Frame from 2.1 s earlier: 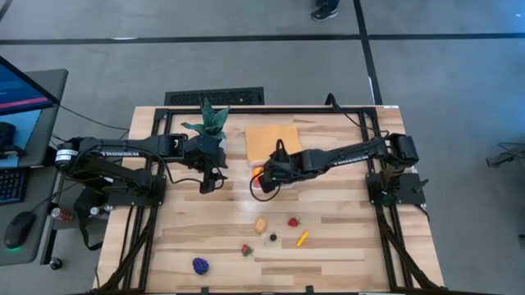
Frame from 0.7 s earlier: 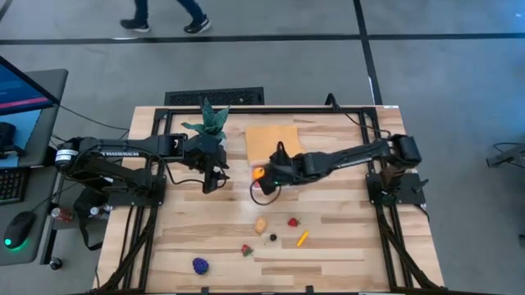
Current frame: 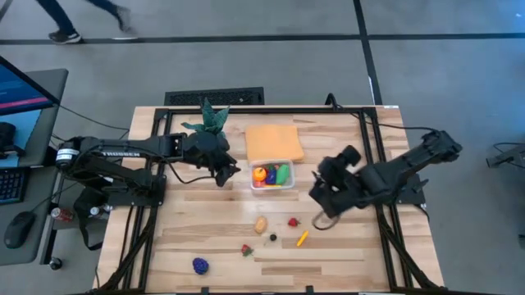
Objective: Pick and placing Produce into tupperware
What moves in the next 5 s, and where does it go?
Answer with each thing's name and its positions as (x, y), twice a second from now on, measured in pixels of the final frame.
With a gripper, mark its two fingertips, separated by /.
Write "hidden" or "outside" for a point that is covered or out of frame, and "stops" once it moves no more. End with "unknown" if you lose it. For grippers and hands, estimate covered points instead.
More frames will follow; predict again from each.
robot's left gripper: (237, 163)/(240, 170) (224, 213)/(224, 222) (210, 250)/(209, 260) (204, 263)/(202, 273) (213, 267)/(212, 277) (203, 260)/(201, 272) (202, 256)/(197, 274) (203, 255)/(196, 278) (204, 253)/(199, 276) (203, 254)/(200, 272) (205, 253)/(204, 267)
robot's right gripper: (313, 171)/(323, 159) (339, 203)/(347, 190) (343, 208)/(351, 195) stops

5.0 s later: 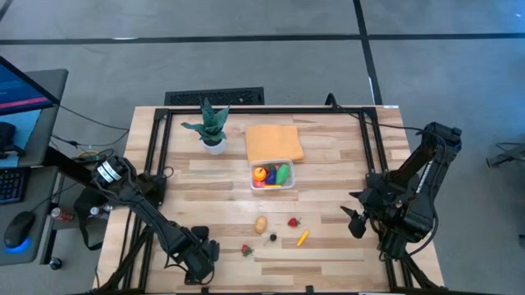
purple grape bunch: hidden hidden hidden hidden (268, 168) (265, 154) (265, 155) (266, 157) hidden hidden hidden
robot's left gripper: (205, 253)/(204, 267) (215, 242)/(215, 255) (228, 214)/(230, 227) (249, 179)/(251, 192) (263, 159)/(267, 170) (262, 151)/(269, 159) (263, 153)/(270, 160) (266, 158)/(274, 166) (265, 162)/(272, 170) stops

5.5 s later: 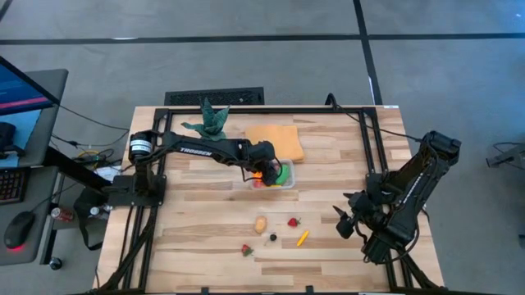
robot's left gripper: (264, 163)/(273, 173) (258, 161)/(267, 173) (265, 153)/(274, 165) (274, 158)/(279, 173) (249, 194)/(248, 211) (224, 184)/(220, 202) (176, 183)/(174, 200) (178, 191)/(178, 207) (210, 194)/(212, 211) stops
robot's right gripper: (334, 206)/(343, 194) (333, 206)/(343, 195) (333, 207)/(342, 195) (334, 208)/(343, 197) (337, 210)/(346, 198) (319, 219)/(326, 206) (316, 241)/(316, 225) (310, 245)/(307, 230) (309, 244)/(306, 229) (304, 245)/(301, 230) (303, 248)/(300, 235)

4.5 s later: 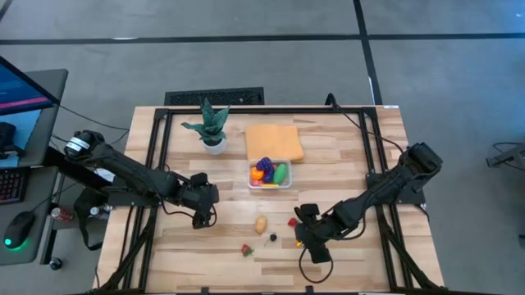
robot's right gripper: (304, 245)/(301, 230) (303, 248)/(300, 235) (303, 245)/(301, 235) (305, 246)/(303, 237) (307, 244)/(306, 237) (309, 244)/(308, 238) (309, 242)/(309, 239) (311, 238)/(311, 238) (309, 226)/(309, 226) (303, 205)/(303, 204) (287, 173)/(287, 173)

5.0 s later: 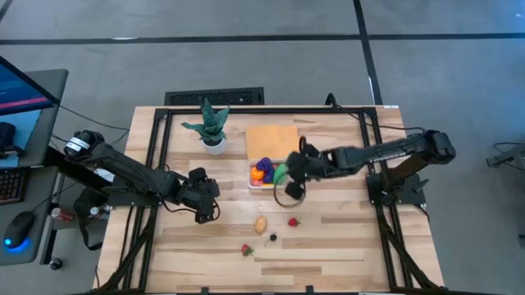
robot's left gripper: (213, 188)/(217, 205) (214, 185)/(218, 202) (213, 183)/(218, 200) (213, 183)/(218, 200) (213, 183)/(218, 200) (213, 184)/(218, 200) (219, 186)/(223, 203) (236, 192)/(238, 210) (237, 215)/(234, 232) (243, 235)/(238, 253) (246, 241)/(240, 259)
robot's right gripper: (287, 173)/(287, 173) (283, 160)/(283, 160) (279, 169)/(279, 169) (279, 166)/(279, 166) (277, 168)/(280, 165) (277, 170)/(281, 165) (285, 181)/(287, 174) (299, 197)/(300, 190) (334, 205)/(336, 198) (350, 212)/(353, 206) (351, 214)/(354, 207)

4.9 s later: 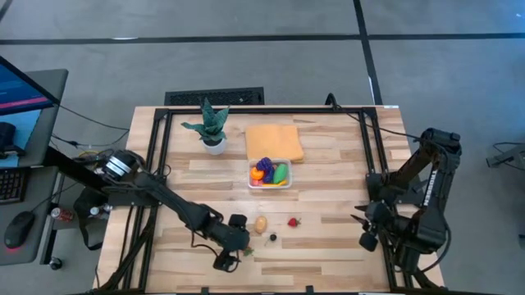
robot's left gripper: (246, 243)/(239, 261) (248, 239)/(243, 257) (248, 237)/(244, 255) (250, 238)/(244, 256) (250, 239)/(245, 254) (250, 240)/(246, 252) (249, 241)/(247, 250) (250, 243)/(249, 251) (250, 242)/(249, 250) (250, 239)/(249, 247) (246, 227)/(245, 235)

